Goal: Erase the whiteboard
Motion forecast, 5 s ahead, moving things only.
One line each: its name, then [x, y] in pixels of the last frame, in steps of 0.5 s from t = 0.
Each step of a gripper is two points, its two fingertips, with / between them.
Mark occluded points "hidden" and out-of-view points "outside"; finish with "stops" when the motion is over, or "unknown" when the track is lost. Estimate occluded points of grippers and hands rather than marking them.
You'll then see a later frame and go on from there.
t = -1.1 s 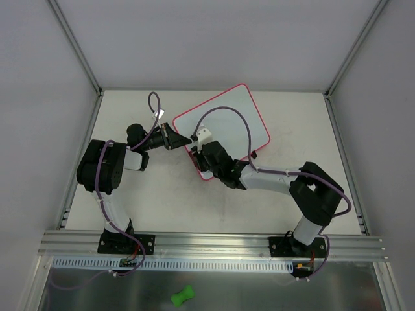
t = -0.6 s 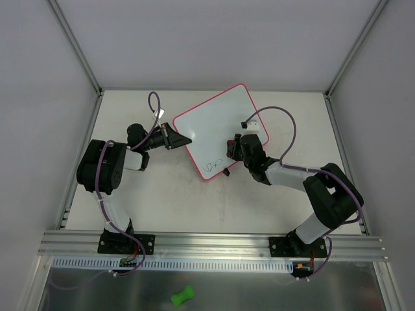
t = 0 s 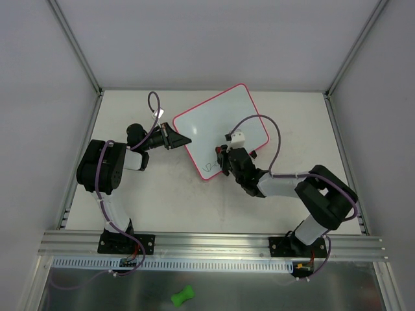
red eraser: [220, 155] [199, 179] [197, 181] [210, 168] [217, 166] [232, 156] [237, 141] [251, 188] [250, 194] stops
robot's right gripper: [219, 155]/[222, 154] [196, 181]/[199, 179] [198, 184]/[201, 181] [209, 168]/[212, 166] [216, 165]/[219, 163] [233, 152]/[237, 152] [237, 140]/[241, 140] [252, 189]/[255, 189] [247, 192]/[258, 191] [243, 192]/[260, 191] [241, 190]/[261, 189]

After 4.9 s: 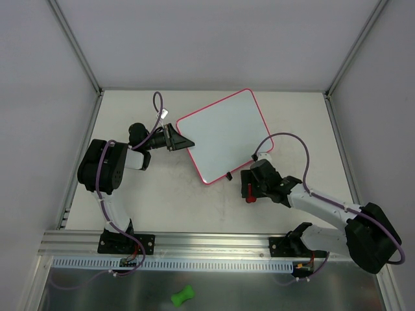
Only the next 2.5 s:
robot's left gripper: [194, 143]/[194, 143] [188, 142]/[189, 142] [183, 143]/[186, 142] [166, 141]/[177, 143] [160, 160]/[175, 163] [160, 167]/[176, 170]
robot's right gripper: [242, 191]/[260, 190] [239, 187]/[259, 184] [239, 187]/[259, 183] [237, 184]/[256, 179] [239, 181]/[259, 176] [242, 182]/[262, 177]

